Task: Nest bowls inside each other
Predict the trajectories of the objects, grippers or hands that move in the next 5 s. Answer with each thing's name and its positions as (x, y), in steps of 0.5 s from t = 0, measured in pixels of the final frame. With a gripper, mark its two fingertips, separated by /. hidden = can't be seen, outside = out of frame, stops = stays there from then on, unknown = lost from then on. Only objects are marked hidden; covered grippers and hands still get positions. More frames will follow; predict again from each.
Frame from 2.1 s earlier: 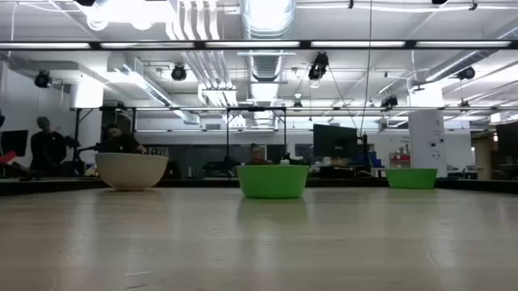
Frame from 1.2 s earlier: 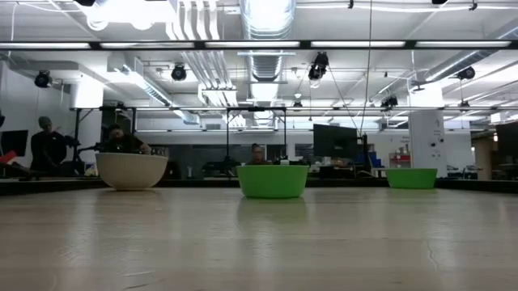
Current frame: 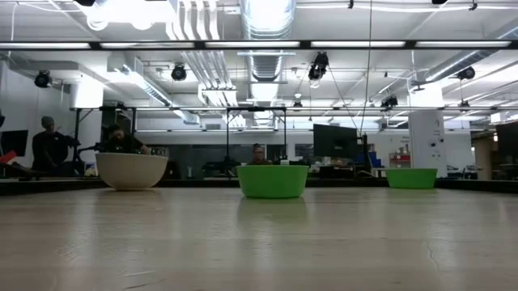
robot's left gripper: outside outside outside outside outside outside outside outside outside outside (171, 0)/outside

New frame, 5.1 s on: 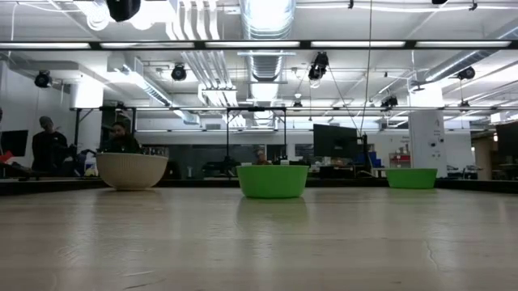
robot's left gripper: (180, 3)/outside (212, 21)/(214, 17) (229, 29)/(231, 25) (240, 52)/(242, 48) (233, 84)/(236, 81) (236, 104)/(242, 99) (238, 126)/(244, 121) (235, 131)/(246, 123) (248, 133)/(258, 123) (249, 134)/(258, 123) (237, 152)/(249, 143)

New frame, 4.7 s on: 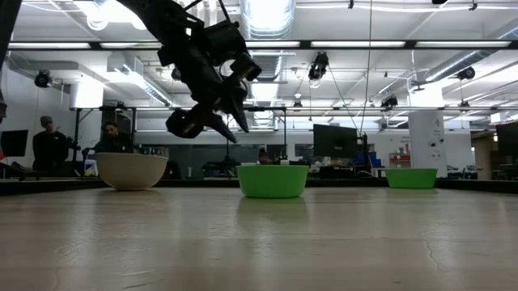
green plastic bowl: (273, 181) (273, 181) (280, 181) (282, 181) (280, 181) (280, 181) (271, 167) (255, 142) (240, 118) (213, 113) (202, 114)
robot's left gripper: (239, 139)/(250, 129) (240, 157)/(252, 148) (241, 170)/(254, 160) (243, 166)/(256, 158) (242, 174)/(255, 166) (250, 178)/(262, 170) (255, 174)/(256, 174) (251, 153)/(251, 153) (211, 120)/(212, 119) (182, 113)/(182, 113) (176, 114)/(177, 114)

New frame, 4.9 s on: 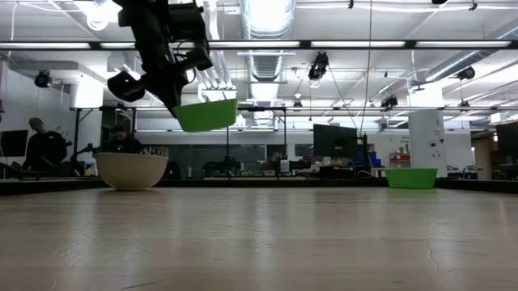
green plastic bowl: (206, 116) (189, 107) (179, 113) (165, 119) (145, 123) (138, 134) (132, 143) (131, 148) (131, 153) (130, 159) hidden
robot's left gripper: (178, 115)/(178, 115) (162, 106)/(162, 106) (148, 125)/(149, 125) (143, 125)/(143, 125) (117, 126)/(117, 125) (104, 133)/(105, 133) (102, 142)/(102, 142) (99, 142)/(100, 142) (102, 150)/(104, 150) (101, 151)/(106, 150) (99, 151)/(108, 149)

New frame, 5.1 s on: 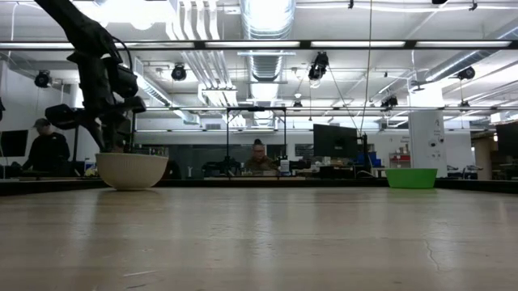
robot's left gripper: (100, 151)/(109, 149) (112, 141)/(120, 138) (133, 116)/(139, 112) (158, 106)/(164, 101) (143, 101)/(150, 95) (155, 87)/(161, 81) (161, 80)/(163, 71) (154, 58)/(154, 51) stops

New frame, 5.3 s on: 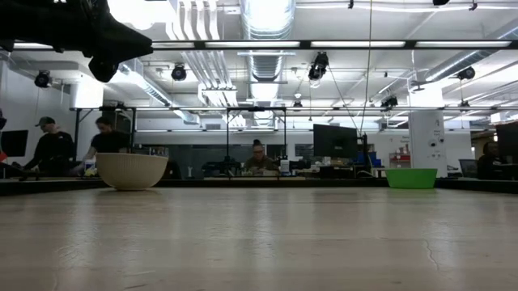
robot's right gripper: outside outside (402, 25)/(403, 26) (392, 40)/(394, 42) (379, 57)/(380, 59) (383, 95)/(385, 96) (389, 114)/(391, 114) (389, 130)/(391, 131) (392, 133)/(394, 133) (391, 131)/(393, 132) (386, 141)/(397, 144)

